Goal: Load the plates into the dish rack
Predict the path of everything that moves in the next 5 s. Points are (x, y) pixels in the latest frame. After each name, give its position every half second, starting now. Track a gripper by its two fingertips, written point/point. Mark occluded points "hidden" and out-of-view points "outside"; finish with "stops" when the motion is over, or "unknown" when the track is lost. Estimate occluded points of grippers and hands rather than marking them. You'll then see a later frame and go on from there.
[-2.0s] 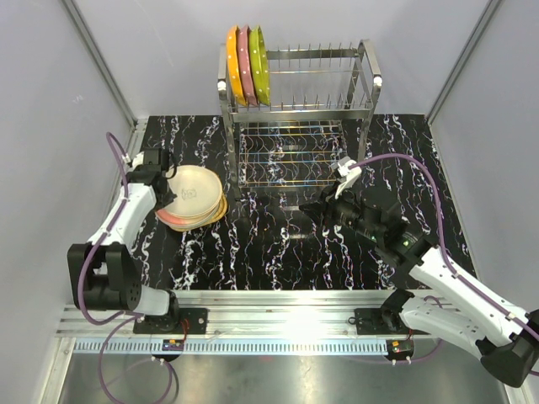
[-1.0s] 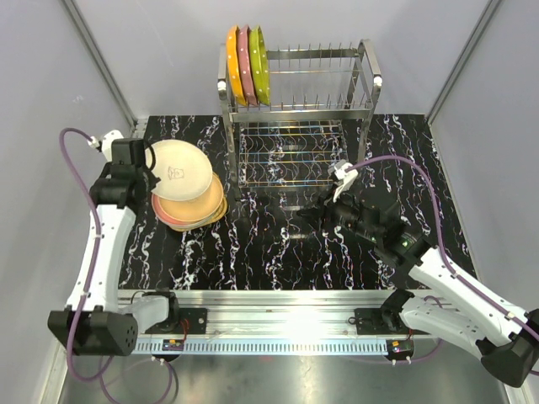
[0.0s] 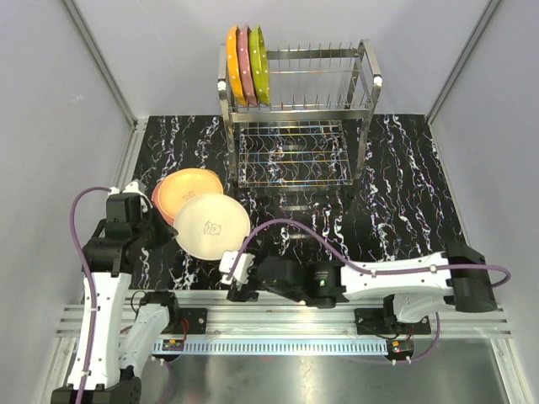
cream plate with bear print: (211, 226) (219, 232) (221, 235) (223, 235) (235, 231) (280, 165) (304, 80) (296, 30) (286, 28) (280, 45) (277, 59)
robot's left gripper: (176, 231)/(176, 231) (183, 233)/(183, 233) (186, 231)/(186, 231) (185, 228)/(205, 218) (170, 196)/(197, 184) (156, 202)/(185, 190) stops
robot's right gripper: (234, 280)/(244, 247) (222, 270)/(225, 245) (223, 253)/(224, 248) (223, 253)/(225, 249) (233, 253)/(235, 249) (279, 193)/(283, 189) (301, 100)/(307, 98) (285, 53)/(290, 51) (270, 52)/(275, 51) (264, 65)/(269, 64) (264, 67)/(274, 66)

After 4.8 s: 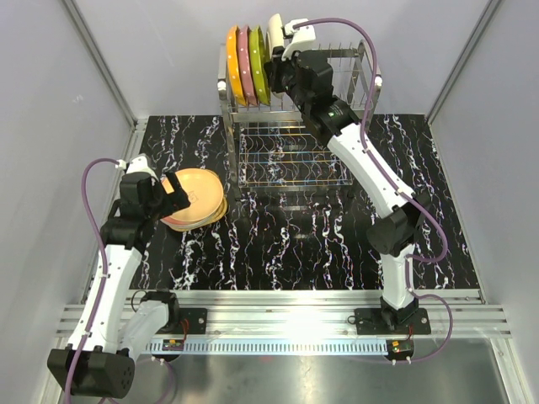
cream plate with bear print: (277, 55) (276, 63) (273, 64) stops
light orange plate with bear print: (191, 194) (191, 194) (191, 194) (191, 194) (191, 194) (191, 194) (193, 196) (198, 202) (202, 202) (210, 201) (224, 204)
robot's left gripper: (156, 205)/(185, 194) (157, 204)/(186, 193) (158, 204)/(186, 193) (157, 204)/(186, 193) (154, 206)/(183, 194) (158, 216)/(180, 206) (164, 218)/(176, 213) (168, 214)/(170, 213) (169, 211)/(169, 210) (178, 200)/(178, 200) (192, 202)/(193, 202)
robot's right gripper: (266, 66)/(271, 65) (263, 68)/(275, 66) (264, 65)/(281, 62) (274, 61)/(290, 59) (292, 106)/(301, 102) (297, 167)/(301, 164) (296, 190)/(300, 187) (296, 193)/(299, 191) (295, 204)/(299, 201) (260, 246)/(272, 230) (233, 262)/(247, 235)

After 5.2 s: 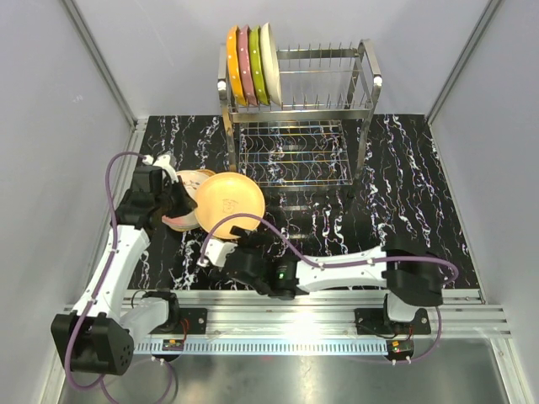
light orange plate with bear print: (229, 205) (236, 208) (238, 212) (245, 219) (254, 214) (272, 167) (298, 85) (309, 35) (293, 44) (288, 54) (287, 57)
robot's left gripper: (196, 204)/(196, 204) (202, 206)/(203, 206) (206, 209)/(206, 208) (199, 210)/(215, 207) (176, 206)/(204, 200) (167, 207)/(196, 199) stops
robot's right gripper: (232, 258)/(244, 231) (239, 242)/(245, 220) (242, 234)/(244, 228) (242, 238)/(244, 235) (252, 245)/(254, 241) (277, 208)/(281, 204) (303, 125)/(308, 122) (291, 66)/(296, 64) (284, 67)/(288, 66) (278, 73)/(282, 72) (278, 73)/(283, 71)

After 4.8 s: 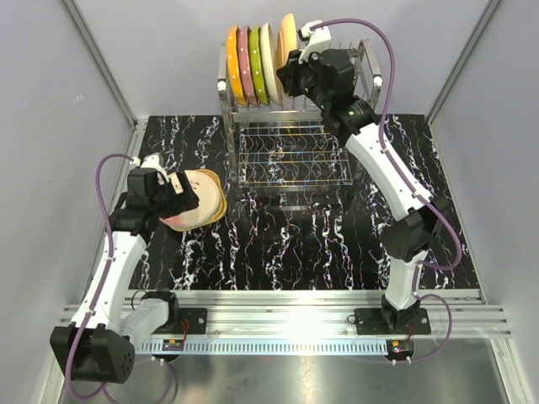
robot's left gripper: (169, 206)/(197, 197) (170, 207)/(198, 198) (170, 207)/(198, 198) (171, 207)/(198, 198) (171, 207)/(199, 198) (172, 207)/(199, 198) (169, 207)/(197, 198) (155, 210)/(184, 200) (149, 219)/(174, 209) (154, 221)/(166, 216) (157, 221)/(164, 218)
robot's right gripper: (279, 72)/(283, 71) (273, 78)/(290, 73) (277, 71)/(296, 66) (276, 78)/(286, 74) (272, 83)/(282, 80) (274, 84)/(292, 77) (287, 94)/(305, 86) (308, 127)/(318, 122) (301, 178)/(305, 175) (292, 209)/(295, 206) (290, 212)/(293, 209)

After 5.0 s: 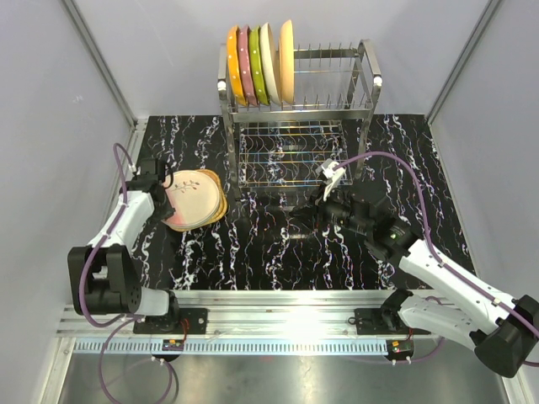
robot's left gripper: (157, 221)/(164, 218) (161, 218)/(161, 218) (152, 217)/(164, 212) (156, 222)/(165, 216) (163, 219)/(165, 218) (161, 216)/(162, 215) (162, 215)/(163, 214) (162, 211)/(163, 211) (163, 210)/(164, 209) (164, 207)/(165, 206) (163, 203)/(165, 202)
robot's right gripper: (290, 212)/(293, 209) (288, 215)/(291, 212) (284, 219)/(287, 215) (284, 218)/(288, 215) (284, 219)/(288, 215) (280, 226)/(283, 222) (246, 251)/(254, 234) (215, 235)/(223, 212) (190, 226)/(197, 203) (192, 218)/(197, 200) (191, 213)/(194, 201)

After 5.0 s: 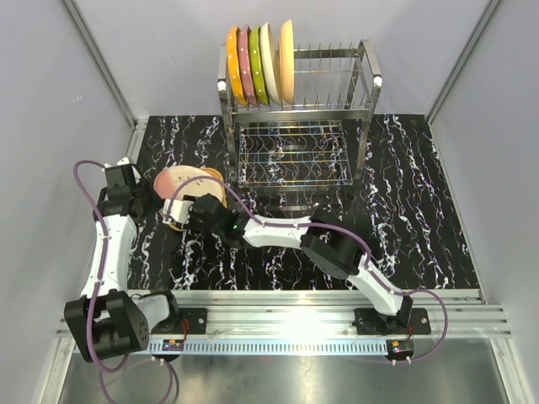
pink and cream plate with twig print: (190, 189) (189, 188) (192, 186) (193, 185) (195, 187) (198, 189) (204, 191) (214, 194) hidden hidden (269, 209)
robot's left gripper: (163, 203)/(165, 202) (165, 200)/(165, 200) (160, 206)/(172, 198) (149, 208)/(174, 192) (143, 208)/(168, 190) (136, 214)/(161, 195) (137, 215)/(161, 195) (137, 215)/(162, 195) (141, 214)/(165, 195) stops
robot's right gripper: (190, 214)/(194, 201) (192, 208)/(194, 199) (194, 204)/(195, 197) (195, 200)/(197, 194) (201, 202)/(202, 197) (202, 197)/(204, 193) (203, 196)/(204, 193) (206, 195)/(207, 192) (220, 202)/(222, 199) (235, 210)/(237, 207) (256, 206)/(259, 203)

